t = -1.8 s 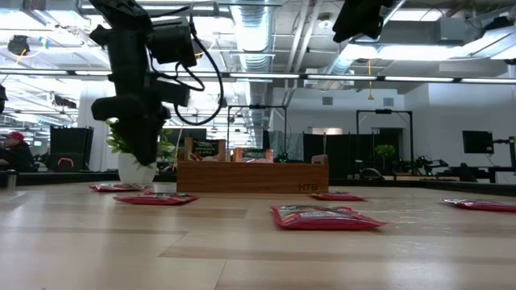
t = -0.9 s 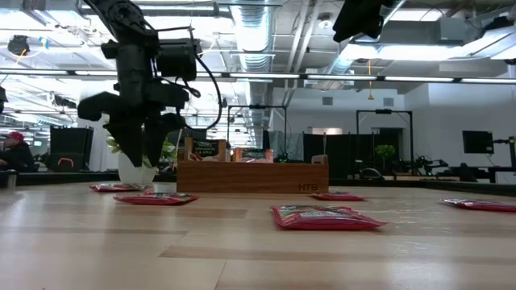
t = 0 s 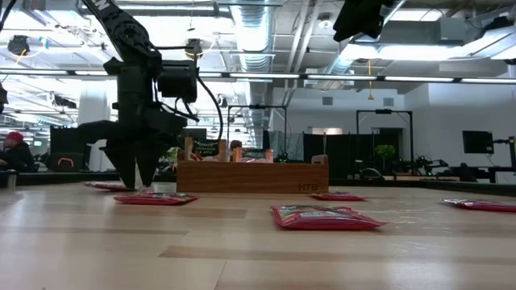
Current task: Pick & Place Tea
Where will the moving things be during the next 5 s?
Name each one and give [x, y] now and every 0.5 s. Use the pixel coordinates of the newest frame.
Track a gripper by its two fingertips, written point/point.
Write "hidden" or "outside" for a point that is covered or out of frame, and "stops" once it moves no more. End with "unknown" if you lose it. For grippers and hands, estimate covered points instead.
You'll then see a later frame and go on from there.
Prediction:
red tea packet: [118, 187] [122, 187] stops
robot's left gripper: [146, 188]/[131, 190] [149, 188]/[137, 189] [145, 188]/[139, 189] [142, 189]/[141, 189] [139, 186]/[139, 186] [130, 181]/[130, 181] [141, 180]/[141, 180] [133, 185]/[131, 185] [136, 185]/[130, 186] [137, 175]/[131, 174] [126, 196]/[122, 196]

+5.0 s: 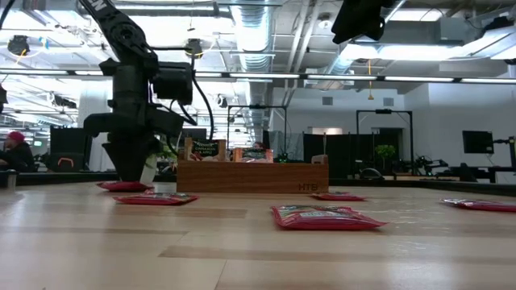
red tea packet: [125, 186] [107, 189] [108, 188] [114, 187] [117, 180] [164, 106] [221, 87] [277, 68] [299, 61] stops
robot's left gripper: [126, 196]/[122, 196] [122, 178]/[119, 177] [125, 188]/[121, 188] [121, 196]/[119, 196] [122, 174]/[122, 174] [160, 93]/[160, 93] [235, 40]/[235, 40] [279, 50]/[279, 50] [295, 38]/[295, 38] [289, 45]/[289, 45] [289, 51]/[289, 51]
robot's right gripper: [334, 34]/[335, 43] [334, 34]/[335, 43] [334, 34]/[335, 43] [335, 34]/[336, 43] [335, 34]/[336, 43] [320, 22]/[322, 32] [297, 12]/[299, 21] [296, 22]/[300, 36] [301, 36]/[305, 45] [301, 36]/[305, 45] [295, 39]/[298, 49]

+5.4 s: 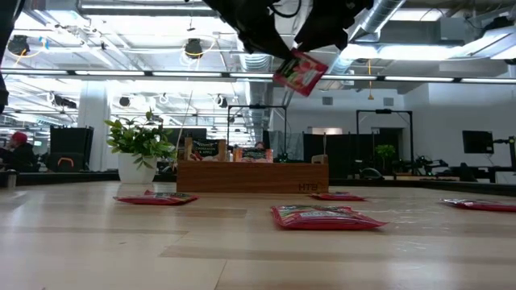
red tea packet: [300, 72] [301, 73] [302, 73] [301, 71] [298, 73] [293, 96] [294, 124] [295, 143] [290, 150] [290, 151] [291, 155]
robot's left gripper: [292, 56]/[292, 56] [293, 54]/[293, 54] [293, 55]/[293, 55] [292, 56]/[292, 56] [288, 56]/[290, 54] [216, 78]/[217, 77] [179, 95]/[179, 92] [170, 78]/[172, 71] [155, 88]/[157, 80] [159, 86]/[161, 77] [159, 85]/[160, 77]
robot's right gripper: [296, 42]/[299, 51] [296, 59]/[299, 65] [297, 60]/[298, 63] [295, 58]/[295, 58] [293, 57]/[293, 57] [284, 82]/[284, 82] [298, 108]/[298, 108] [294, 129]/[294, 129] [292, 138]/[292, 138] stops

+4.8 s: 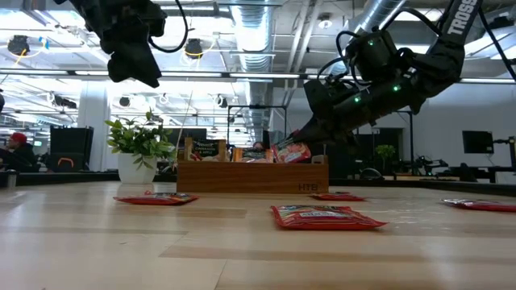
red tea packet: [291, 151] [292, 163] [294, 168] stops
robot's right gripper: [293, 140]/[293, 140] [291, 139]/[294, 142] [290, 116]/[295, 121] [355, 97]/[356, 103] [351, 164]/[354, 168] [345, 190]/[352, 194] [339, 189]/[345, 192] [342, 190]/[347, 193] [346, 190]/[350, 191] [343, 176]/[346, 177] [348, 204]/[351, 204]

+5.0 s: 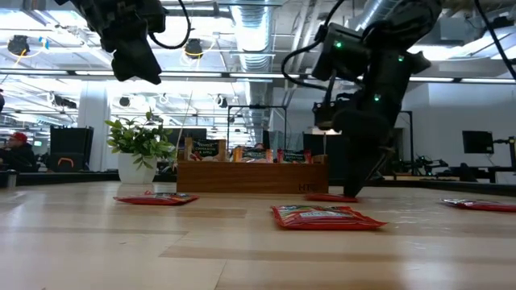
red tea packet: [331, 197] [331, 197] [352, 199] [337, 158] [296, 114] [291, 148] [291, 150] [292, 154] [291, 157] [293, 173] [293, 172]
robot's right gripper: [348, 204]/[351, 204] [352, 207]/[353, 207] [355, 201]/[355, 201] [353, 148]/[353, 148] [307, 100]/[307, 100] [296, 133]/[296, 133] [299, 133]/[299, 133] [305, 142]/[305, 142] [300, 140]/[300, 140] [298, 140]/[301, 139] [306, 125]/[311, 123]

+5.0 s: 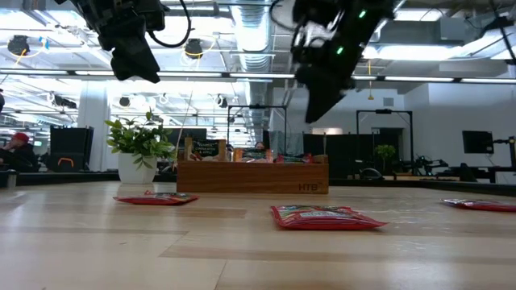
red tea packet: [483, 205] [483, 205] [483, 205] [483, 205] [483, 205] [481, 203] [477, 201] [460, 192] [392, 152] [324, 112] [298, 128]
robot's left gripper: [159, 80]/[159, 71] [159, 80]/[159, 71] [159, 80]/[159, 71] [160, 80]/[159, 70] [159, 84]/[159, 75] [193, 73]/[192, 64] [192, 20]/[189, 8] [166, 3]/outside [157, 8]/outside [153, 32]/[149, 19] [152, 45]/[148, 33]
robot's right gripper: [306, 125]/[311, 123] [430, 122]/[427, 124] [491, 165]/[483, 165] [486, 189]/[477, 190] [468, 191]/[462, 191] [485, 214]/[478, 210] [476, 208]/[475, 206] [475, 203]/[474, 203] [423, 144]/[423, 144] [338, 96]/[338, 96] [301, 119]/[301, 119]

